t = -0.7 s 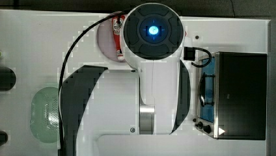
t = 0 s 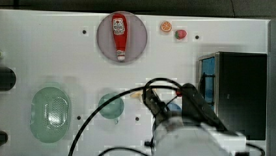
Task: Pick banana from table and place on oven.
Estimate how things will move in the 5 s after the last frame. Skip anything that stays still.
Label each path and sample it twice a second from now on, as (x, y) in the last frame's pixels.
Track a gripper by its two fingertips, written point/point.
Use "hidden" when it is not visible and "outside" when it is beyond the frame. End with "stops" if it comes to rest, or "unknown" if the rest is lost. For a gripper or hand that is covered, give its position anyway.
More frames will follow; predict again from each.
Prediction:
peeled yellow banana: (144, 95) (144, 95) (144, 95) (143, 94) (143, 94) (144, 94) (147, 94) (159, 92) (202, 94) (237, 99) hidden
gripper: (175, 127)/(154, 99) (161, 96)/(146, 76) (153, 99)/(141, 84) (155, 101)/(144, 87) (149, 98)/(141, 88) (150, 93)/(145, 87) (151, 96)/(145, 89) (163, 94)/(155, 84) (222, 94)/(216, 83) (261, 109)/(253, 101) (260, 110)/(244, 98)

